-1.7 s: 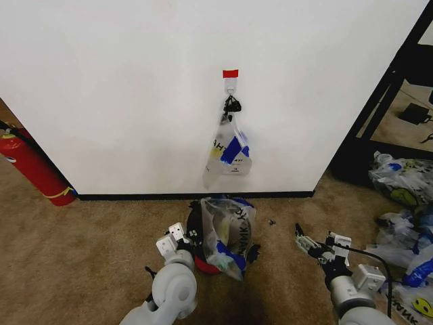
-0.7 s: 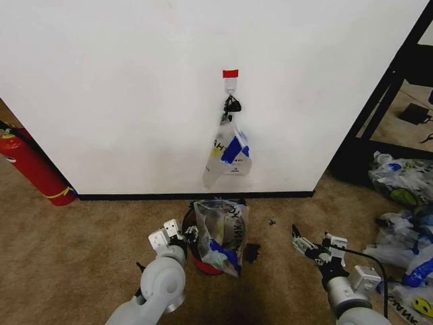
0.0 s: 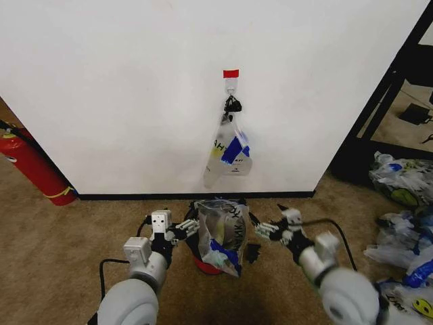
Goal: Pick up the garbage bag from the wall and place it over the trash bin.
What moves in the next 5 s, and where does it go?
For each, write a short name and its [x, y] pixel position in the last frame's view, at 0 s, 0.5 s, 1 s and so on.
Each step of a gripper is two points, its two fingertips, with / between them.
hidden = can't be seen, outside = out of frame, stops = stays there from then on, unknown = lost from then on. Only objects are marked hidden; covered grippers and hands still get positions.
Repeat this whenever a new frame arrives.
clear plastic bag with blue tape: [222, 235] [222, 235] [222, 235] [222, 235] [223, 233] [224, 232] [226, 227] [227, 220] stops
black and red trash bin: [212, 238] [212, 238] [212, 238] [212, 238] [213, 238] [215, 238] [217, 235] [219, 228] stops
robot's left gripper: [170, 211]/[199, 211] [175, 212]/[202, 210] [176, 213]/[203, 211] [177, 214]/[204, 212] [177, 214]/[204, 213] [177, 214]/[204, 213] [178, 214]/[206, 214] [191, 218]/[219, 218] [194, 217]/[219, 217] [201, 218]/[216, 217] [208, 218]/[209, 218]
robot's right gripper: [275, 203]/[251, 211] [256, 204]/[234, 212] [250, 211]/[228, 216] [252, 221]/[230, 224] [247, 225]/[231, 227] [242, 226]/[238, 226] [241, 222]/[241, 222] [243, 205]/[243, 205] [245, 206]/[245, 206] [246, 207]/[246, 207] [247, 208]/[247, 208]

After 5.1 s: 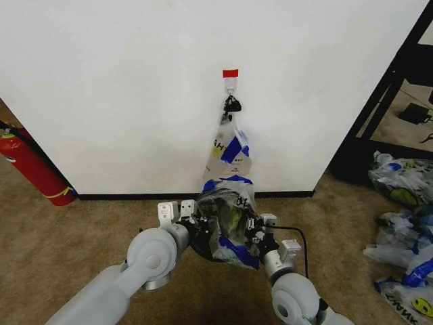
clear plastic bag with blue tape: [230, 220] [225, 214] [221, 209] [222, 206] [225, 206] [229, 206] [233, 208] [235, 212] [233, 212] [230, 211] [228, 212]
black and red trash bin: [221, 227] [222, 227] [222, 226] [225, 222] [230, 216] [235, 210] [237, 212] stops
robot's left gripper: [208, 218]/[208, 218] [193, 205]/[193, 205] [176, 204]/[176, 204] [178, 215]/[179, 215] [182, 225]/[183, 225] [178, 230]/[187, 230] [171, 192]/[197, 199] [212, 201]/[237, 219] [220, 216]/[231, 225] [226, 224]/[227, 224] [232, 260]/[232, 261]
robot's right gripper: [247, 208]/[247, 208] [249, 209]/[249, 209] [249, 209]/[249, 209] [265, 195]/[265, 195] [260, 205]/[260, 205] [263, 202]/[263, 202] [268, 206]/[268, 206] [263, 208]/[262, 208] stops

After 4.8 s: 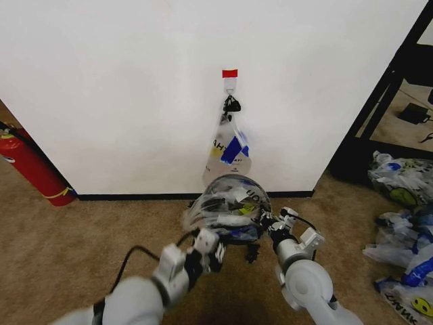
clear plastic bag with blue tape: [228, 210] [228, 216] [229, 221] [231, 223] [233, 220] [237, 219] [242, 217] [241, 217] [239, 217] [238, 219] [236, 223]
robot's left gripper: [231, 238]/[231, 238] [232, 272]/[232, 272] [228, 272]/[229, 272] [226, 273]/[228, 275] [201, 250]/[217, 260] [184, 223]/[212, 234] [222, 206]/[236, 215] [237, 211]/[237, 211] [243, 216]/[243, 216] [248, 213]/[248, 213] [245, 208]/[245, 208]

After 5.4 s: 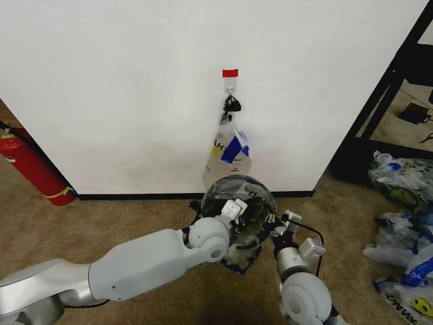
clear plastic bag with blue tape: [239, 220] [237, 222] [238, 223] [235, 221] [237, 221] [233, 221] [234, 224] [239, 218] [235, 223] [232, 232] [231, 241]
black and red trash bin: [237, 214] [236, 215] [237, 216] [233, 216] [235, 215] [233, 217] [233, 219] [238, 211] [234, 216] [232, 227] [232, 237]
robot's left gripper: [240, 215]/[240, 215] [252, 224]/[252, 224] [247, 218]/[247, 218] [239, 207]/[239, 207] [242, 212]/[243, 212] [254, 221]/[254, 221] [244, 215]/[244, 215] [242, 203]/[242, 203] [198, 197]/[206, 199] [179, 206]/[201, 208] [177, 208]/[205, 212]
robot's right gripper: [268, 205]/[268, 205] [267, 206]/[267, 206] [267, 207]/[266, 207] [265, 207]/[264, 207] [266, 207]/[266, 206] [263, 207]/[263, 207] [264, 208]/[264, 208] [266, 206]/[266, 205] [266, 210]/[265, 209] [261, 229]/[261, 229] [266, 232]/[257, 224]

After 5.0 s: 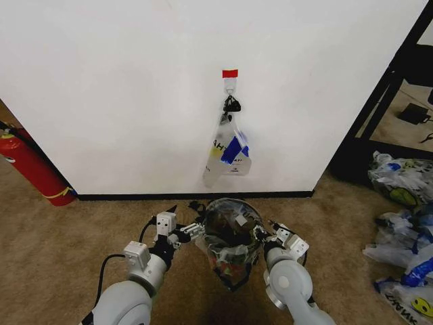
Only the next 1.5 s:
robot's left gripper: [177, 208]/[205, 212] [180, 211]/[208, 215] [182, 213]/[209, 218] [160, 203]/[188, 205]
robot's right gripper: [266, 232]/[257, 224] [274, 234]/[256, 221] [271, 229]/[252, 223] [307, 207]/[280, 205]

